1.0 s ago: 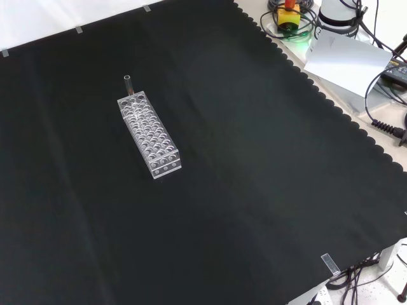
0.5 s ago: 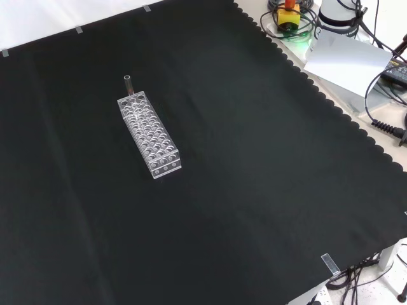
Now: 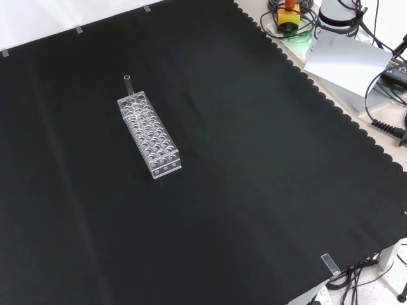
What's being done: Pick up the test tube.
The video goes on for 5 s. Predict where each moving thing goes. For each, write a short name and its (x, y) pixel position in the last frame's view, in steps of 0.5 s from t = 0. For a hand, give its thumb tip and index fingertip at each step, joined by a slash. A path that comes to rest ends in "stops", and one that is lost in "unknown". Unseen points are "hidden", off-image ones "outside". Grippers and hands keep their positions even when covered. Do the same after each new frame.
robot hand: outside outside (184, 10)/(142, 5) (167, 37)/(122, 30) (154, 59)/(110, 52) (146, 72)/(106, 67) (144, 81)/(107, 78) (144, 87)/(114, 84) (143, 91)/(119, 87) (141, 92)/(125, 87) (138, 90)/(128, 85)

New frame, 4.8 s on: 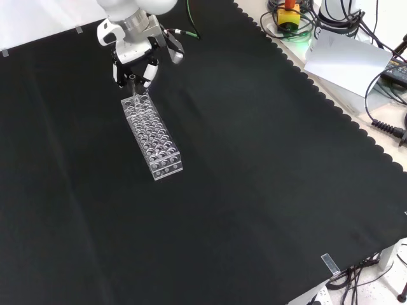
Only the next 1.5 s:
clear test tube: (135, 96) (133, 94) (129, 90) (125, 83)
robot hand: (139, 91)/(129, 86) (138, 89)/(126, 84) (136, 86)/(122, 80) (132, 77)/(117, 74)

